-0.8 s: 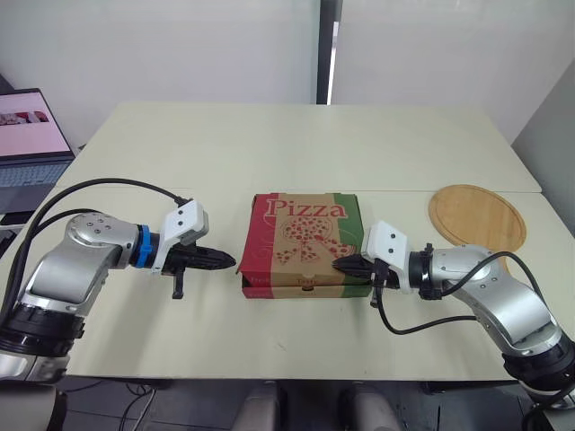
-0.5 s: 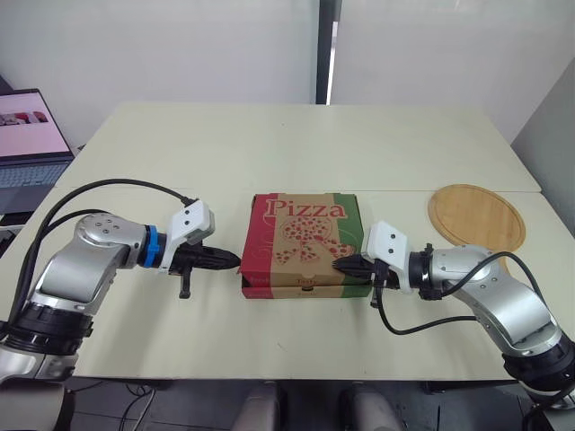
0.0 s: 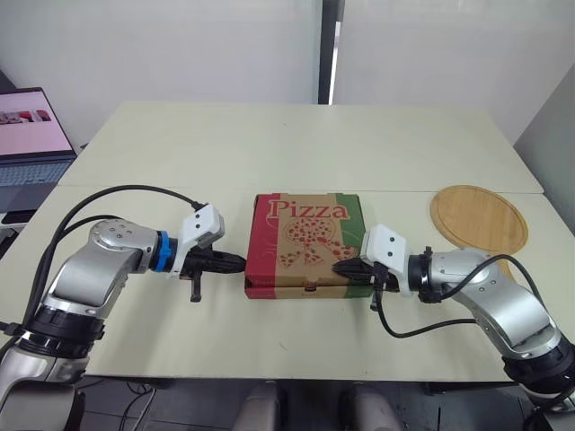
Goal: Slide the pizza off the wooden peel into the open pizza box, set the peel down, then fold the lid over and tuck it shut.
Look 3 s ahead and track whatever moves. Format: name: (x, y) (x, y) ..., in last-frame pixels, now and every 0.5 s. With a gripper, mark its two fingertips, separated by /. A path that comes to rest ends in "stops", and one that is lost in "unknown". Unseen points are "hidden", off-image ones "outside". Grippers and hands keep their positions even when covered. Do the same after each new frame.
left gripper: (247, 266)/(247, 262) (237, 260)/(237, 258) (261, 270)/(261, 267) (257, 260)/(257, 257) (231, 253)/(230, 251) (202, 268)/(200, 266) (172, 283)/(170, 281)
right gripper: (332, 268)/(332, 266) (327, 274)/(328, 271) (324, 269)/(325, 266) (343, 252)/(344, 250) (392, 273)/(393, 270) (423, 266)/(425, 263) (454, 259)/(456, 257)

